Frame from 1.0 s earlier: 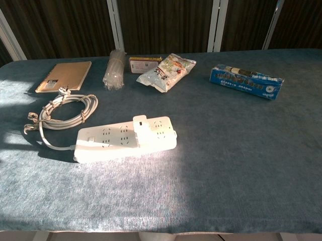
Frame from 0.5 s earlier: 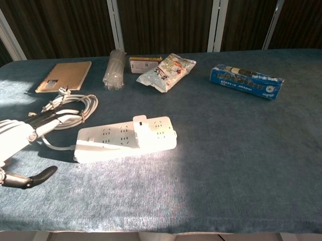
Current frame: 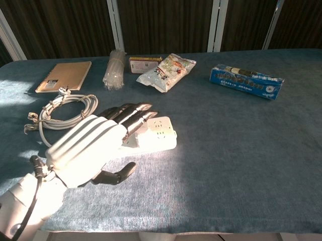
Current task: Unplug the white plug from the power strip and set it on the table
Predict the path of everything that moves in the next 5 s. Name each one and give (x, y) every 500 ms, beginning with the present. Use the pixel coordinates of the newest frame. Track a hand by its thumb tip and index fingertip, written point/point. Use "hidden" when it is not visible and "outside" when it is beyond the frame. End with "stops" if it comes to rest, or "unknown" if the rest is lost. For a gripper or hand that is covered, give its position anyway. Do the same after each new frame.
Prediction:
white plug adapter: (142, 131) (142, 131) (142, 131) (143, 131) (144, 130) (147, 129) (148, 129) (146, 130) (144, 132) (142, 131) (136, 98)
left robot hand: (135, 164)/(157, 113) (155, 153)/(174, 109) (149, 152)/(167, 111) (152, 148)/(168, 110) (153, 147)/(166, 121) (156, 147)/(168, 125) (156, 147)/(168, 128) (156, 147)/(165, 131) (154, 146)/(160, 136) (153, 144)/(160, 134) (150, 111)/(148, 108)
right robot hand: outside outside outside outside outside (220, 157)/(180, 140) (205, 157)/(166, 143) (192, 160)/(155, 145) (189, 161)/(151, 145) (187, 160)/(150, 144) (191, 155)/(154, 144)

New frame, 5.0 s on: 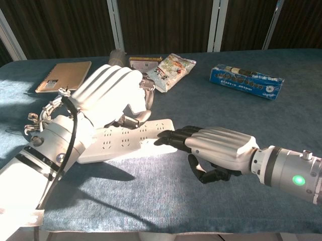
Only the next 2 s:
white plug adapter: (136, 98) (88, 95) (55, 124) (45, 132) (46, 134)
left robot hand: (150, 111)/(148, 108) (103, 106)/(102, 102) (69, 133)/(75, 122) (42, 130)/(61, 92) outside
right robot hand: (191, 155)/(154, 144) (220, 111)/(177, 96) (276, 101)/(223, 87) (316, 104)/(269, 77) outside

